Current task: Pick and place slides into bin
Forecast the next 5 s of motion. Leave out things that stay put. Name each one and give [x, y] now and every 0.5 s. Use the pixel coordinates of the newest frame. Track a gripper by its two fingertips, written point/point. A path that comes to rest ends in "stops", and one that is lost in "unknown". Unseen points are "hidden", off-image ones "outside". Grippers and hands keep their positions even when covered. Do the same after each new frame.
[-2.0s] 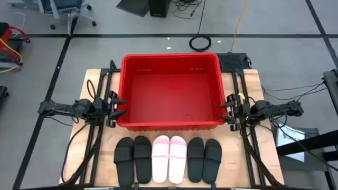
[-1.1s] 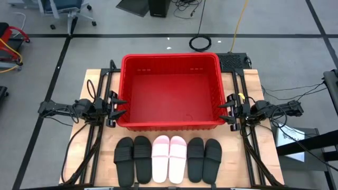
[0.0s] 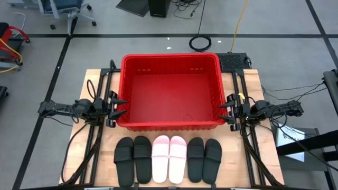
robot's left gripper: [127, 103]/[126, 111] [127, 103]/[126, 111] [127, 103]/[126, 111] [127, 103]/[126, 111] [123, 100]/[122, 109] [121, 98]/[120, 106] [114, 91]/[112, 99] [118, 93]/[115, 101] [127, 99]/[125, 109] [123, 107]/[120, 117] [121, 104]/[118, 114]
robot's right gripper: [218, 117]/[217, 109] [218, 117]/[217, 109] [219, 117]/[217, 108] [220, 116]/[218, 108] [223, 114]/[221, 106] [228, 111]/[225, 103] [231, 110]/[227, 102] [234, 113]/[229, 105] [240, 120]/[234, 110] [222, 129]/[217, 118] [213, 146]/[212, 134]

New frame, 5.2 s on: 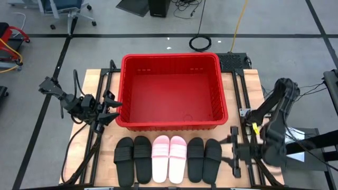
robot's left gripper: [122, 104]/[118, 114] [122, 105]/[118, 114] [117, 91]/[117, 100] [99, 67]/[97, 74] [102, 67]/[100, 75] [105, 74]/[102, 82] [104, 75]/[101, 83] [105, 76]/[103, 85] [106, 76]/[103, 85] [106, 75]/[103, 84] [106, 74]/[104, 82]
robot's right gripper: [213, 157]/[212, 146] [206, 176]/[206, 163] [200, 146]/[200, 135] [203, 140]/[200, 128] [195, 173]/[193, 161] [194, 176]/[196, 166] [197, 166]/[200, 158] [208, 164]/[212, 156] [210, 163]/[213, 156] [211, 158]/[214, 151] [212, 154]/[215, 147]

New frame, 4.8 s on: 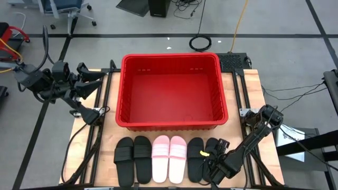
black slide sandal: [211, 160] [212, 157] [212, 157] [214, 159] [211, 140] [206, 107] [203, 69] [205, 46] [202, 53] [201, 62] [199, 73]
robot's left gripper: [106, 75]/[104, 83] [105, 73]/[104, 80] [105, 73]/[104, 80] [105, 73]/[104, 80] [105, 73]/[103, 80] [100, 66]/[97, 72] [99, 64]/[97, 72] [91, 58]/[88, 65] [78, 42]/[77, 46] [73, 35]/[73, 38] [87, 45]/[89, 49]
robot's right gripper: [211, 158]/[214, 150] [213, 151]/[214, 147] [213, 152]/[213, 151] [215, 153]/[215, 153] [200, 154]/[200, 154] [195, 102]/[195, 102] [208, 50]/[208, 49] [214, 30]/[214, 30] [207, 36]/[207, 36] [202, 52]/[202, 52] [197, 64]/[197, 64]

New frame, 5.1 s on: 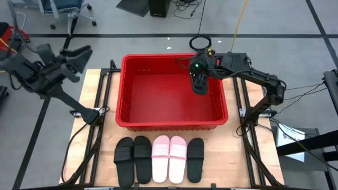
black slide sandal: [199, 75] [201, 81] [202, 83] [204, 85] [203, 85] [203, 87] stops
robot's left gripper: [92, 47]/[94, 50] [118, 46]/[120, 49] [125, 42]/[125, 45] [124, 41]/[125, 43] [124, 40]/[125, 43] [124, 40]/[125, 43] [124, 42]/[124, 44] [122, 41]/[122, 44] [123, 42]/[122, 46] [120, 43]/[120, 48] [116, 42]/[115, 47]
robot's right gripper: [197, 66]/[197, 66] [198, 71]/[198, 71] [199, 74]/[199, 74] [201, 77]/[201, 77] [201, 77]/[201, 76] [201, 79]/[202, 74] [201, 85]/[203, 77] [202, 82]/[204, 74] [199, 63]/[206, 55] [212, 43]/[218, 33] [231, 68]/[227, 50]

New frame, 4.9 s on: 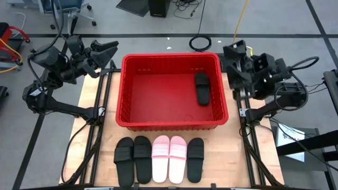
robot's left gripper: [116, 42]/[115, 47] [115, 42]/[114, 47] [111, 40]/[110, 45] [111, 37]/[110, 42] [109, 34]/[108, 38] [111, 35]/[110, 40] [113, 39]/[114, 43] [115, 41]/[115, 46] stops
robot's right gripper: [234, 62]/[230, 45] [207, 93]/[201, 74] [197, 117]/[194, 99] [176, 141]/[178, 124] [183, 162]/[184, 145] [193, 184]/[192, 169] [200, 175]/[202, 164] [198, 165]/[201, 155] [200, 163]/[202, 153] [198, 156]/[202, 148] [197, 154]/[200, 149]

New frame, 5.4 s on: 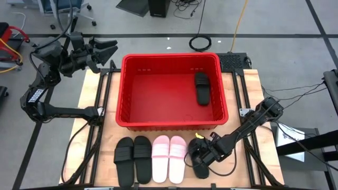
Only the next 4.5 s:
black slide sandal: [199, 158] [208, 163] [198, 156] [201, 112] [205, 67] [212, 43] [218, 29] [200, 43] [196, 67] [198, 85]
robot's left gripper: [115, 42]/[116, 47] [113, 42]/[112, 47] [108, 45]/[107, 51] [110, 46]/[109, 52] [109, 38]/[110, 42] [102, 28]/[104, 32] [100, 27]/[103, 31] [96, 26]/[100, 31] [93, 26]/[97, 31] [93, 26]/[97, 31]
robot's right gripper: [200, 151]/[201, 150] [204, 155]/[204, 155] [187, 150]/[187, 150] [191, 93]/[191, 93] [212, 40]/[212, 40] [228, 37]/[228, 37] [233, 11]/[233, 11] [200, 27]/[200, 27] [199, 54]/[199, 54] [199, 72]/[199, 72]

